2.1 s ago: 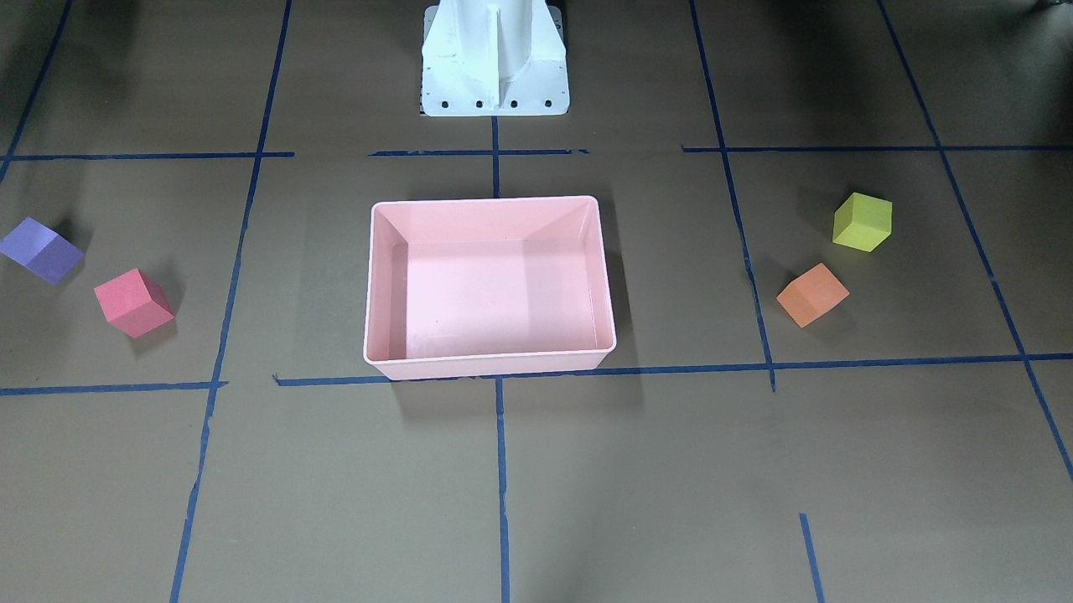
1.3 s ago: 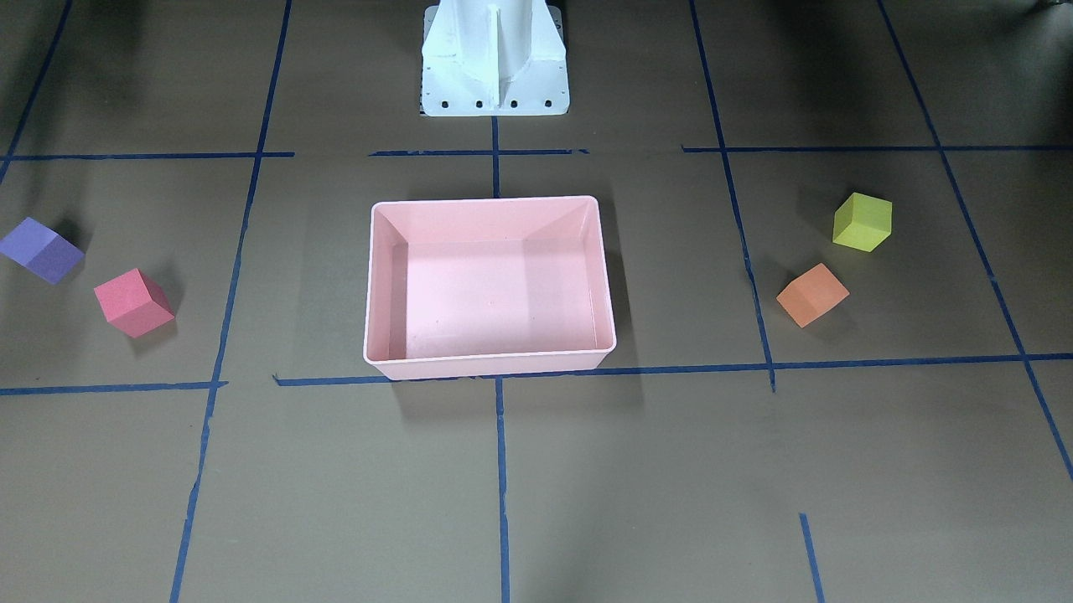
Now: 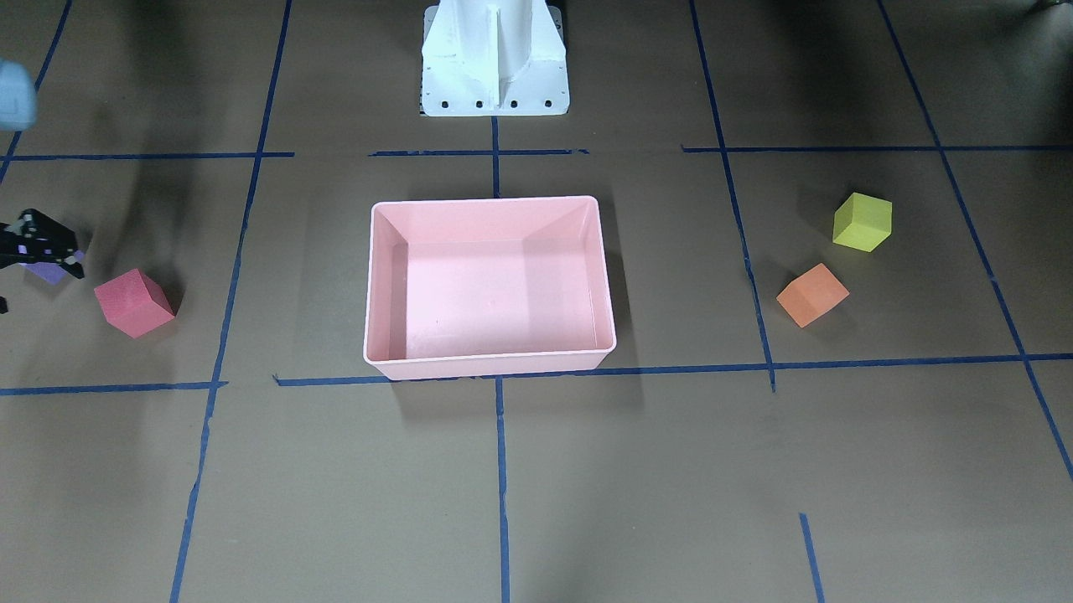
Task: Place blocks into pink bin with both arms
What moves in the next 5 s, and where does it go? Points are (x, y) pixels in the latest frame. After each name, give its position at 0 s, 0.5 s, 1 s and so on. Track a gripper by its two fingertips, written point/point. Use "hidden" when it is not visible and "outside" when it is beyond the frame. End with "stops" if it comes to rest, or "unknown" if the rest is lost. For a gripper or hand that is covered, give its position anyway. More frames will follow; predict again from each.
red block: (134, 303) (134, 303) (148, 307) (167, 313) (191, 318) (279, 306) (343, 307) (400, 312) (449, 317) stops
robot's left gripper: outside outside outside outside outside outside/(1041, 226) (1028, 261)/(961, 237) (973, 266)/(910, 240) (917, 277)/(856, 258) (878, 293)/(818, 267) (864, 306)/(813, 266)
robot's right gripper: (75, 275)/(5, 307) (131, 276)/(67, 306) (159, 287)/(98, 315) (165, 295)/(125, 315) (211, 307)/(168, 325) (298, 302)/(252, 311) (418, 273)/(372, 274) (473, 263)/(414, 260) (447, 265)/(374, 267) (373, 289)/(294, 299) (287, 294)/(205, 311)

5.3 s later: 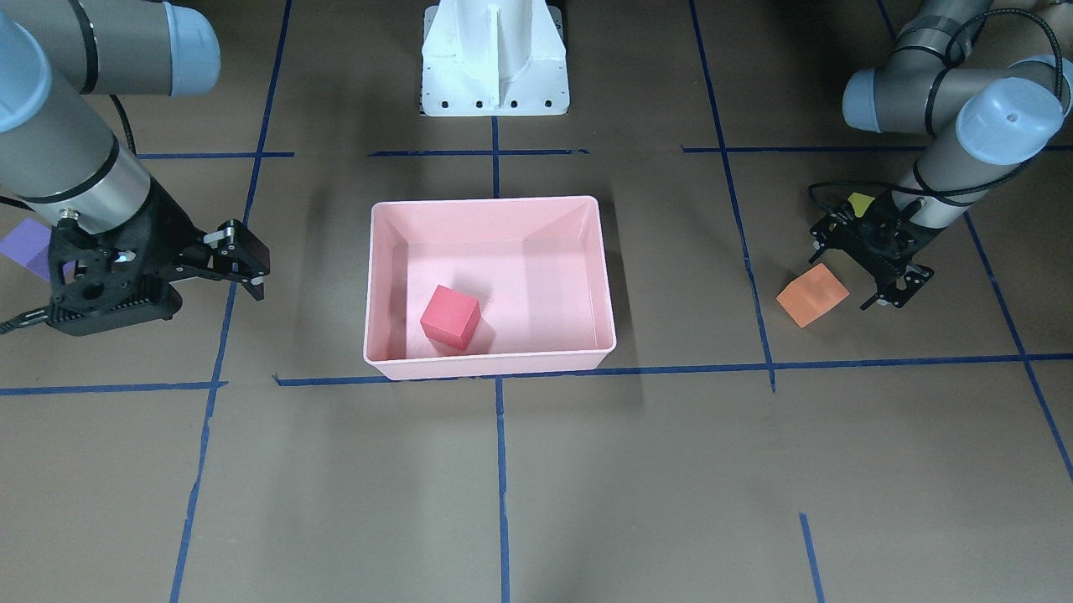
orange block: (813, 295) (813, 295) (813, 295) (808, 296) (765, 286) (721, 278) (653, 295) (586, 312) (548, 322) stops
robot's left gripper: (862, 308)/(814, 267) (853, 309)/(807, 267) (836, 312)/(792, 272) (820, 317)/(790, 289) (800, 312)/(773, 290) (735, 287)/(699, 269) (616, 256)/(576, 246) (595, 251)/(528, 239) stops
robot's right gripper: (260, 292)/(177, 311) (246, 290)/(163, 309) (243, 289)/(160, 307) (237, 289)/(154, 308) (184, 290)/(101, 314) (85, 272)/(3, 302) (41, 255)/outside (25, 240)/outside (31, 224)/outside (44, 222)/outside (50, 230)/outside

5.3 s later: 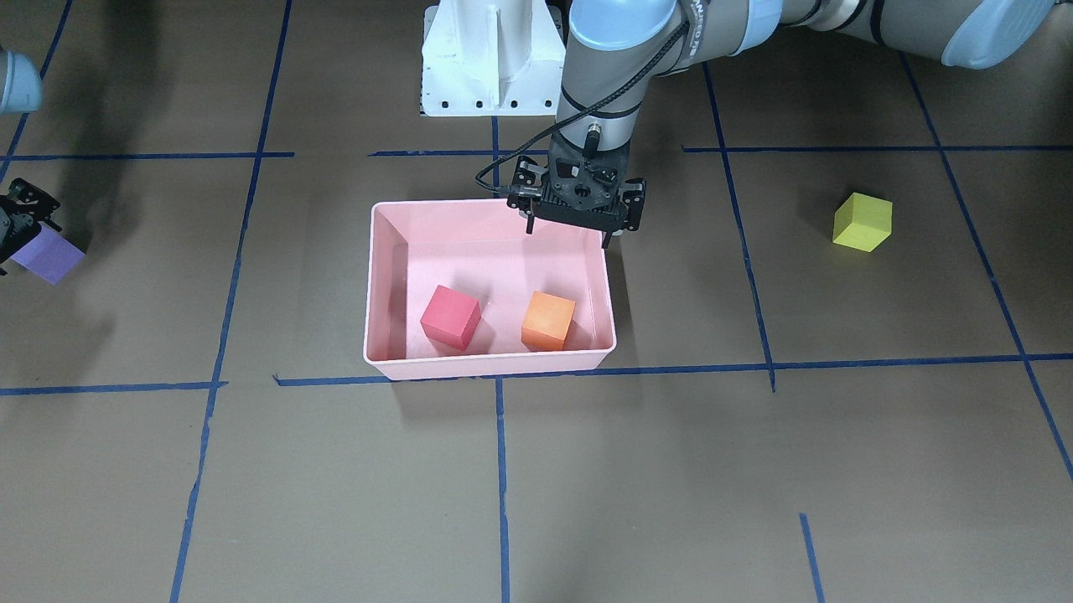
purple block: (44, 251) (68, 267) (96, 282) (215, 255) (334, 227) (449, 205) (513, 256) (528, 268) stops
robot's left gripper: (602, 251)/(534, 238) (678, 266)/(610, 244) (792, 271)/(725, 242) (869, 261)/(807, 233) (908, 236)/(850, 208) (918, 227)/(860, 201) (925, 227)/(868, 205) (923, 235)/(868, 217) (910, 232)/(856, 216) (891, 230)/(839, 215) (870, 236)/(834, 225)
robot's right gripper: (55, 235)/(8, 274) (81, 257)/(46, 284) (130, 264)/(89, 284) (233, 223)/(186, 233) (374, 184)/(327, 186) (472, 195)/(427, 191) (477, 201)/(410, 198) (431, 198)/(362, 200) (422, 200)/(354, 201) (415, 203)/(347, 203) (398, 210)/(328, 214)

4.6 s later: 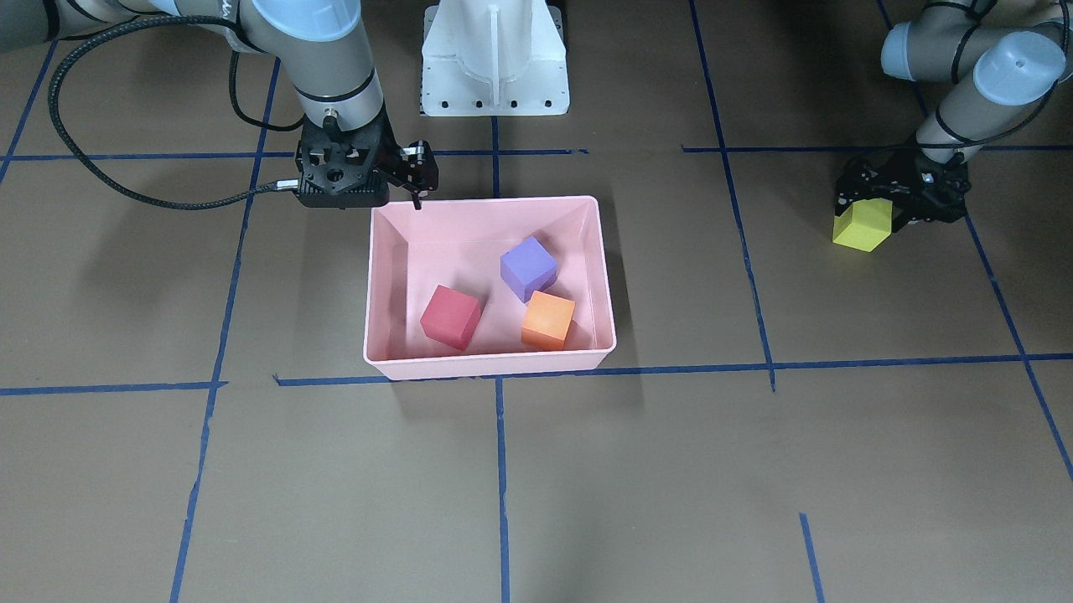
yellow block: (862, 221) (850, 222) (795, 220) (719, 217) (632, 222) (526, 241) (464, 256) stops
robot's left gripper: (889, 231)/(838, 216) (866, 236)/(832, 225) (834, 237)/(799, 226) (756, 228)/(715, 220) (601, 228)/(558, 227) (498, 235)/(450, 239) (556, 228)/(487, 225) (722, 266)/(650, 251) (959, 301)/(880, 276) outside/(1054, 234) outside
robot's right gripper: (414, 203)/(346, 204) (389, 214)/(318, 219) (278, 244)/(200, 260) (114, 258)/(28, 286) outside outside outside outside outside stops

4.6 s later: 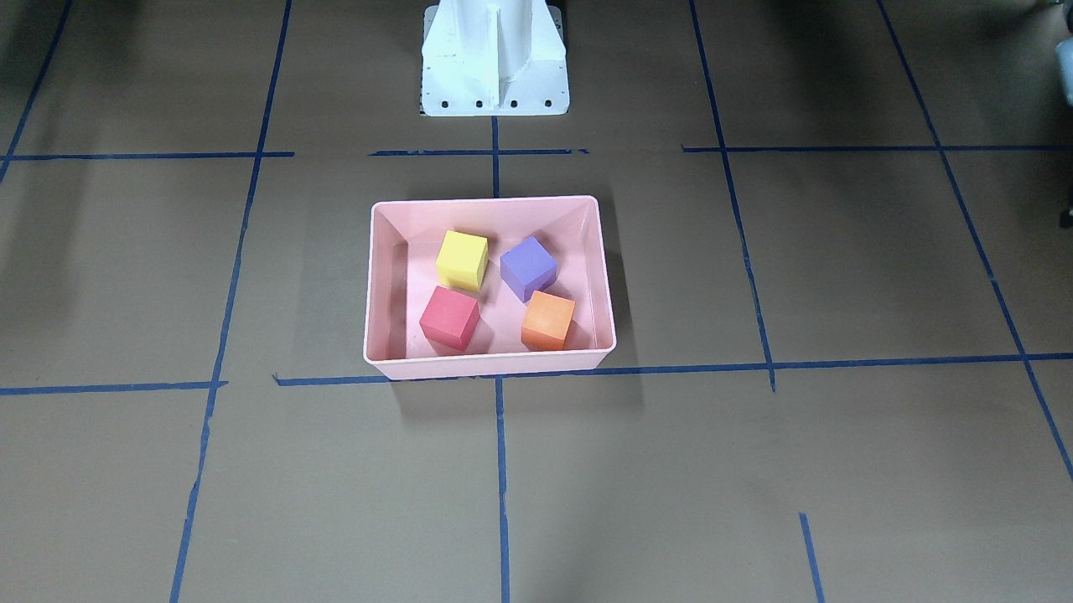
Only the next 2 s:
robot's left gripper: outside/(1066, 224) outside outside stops

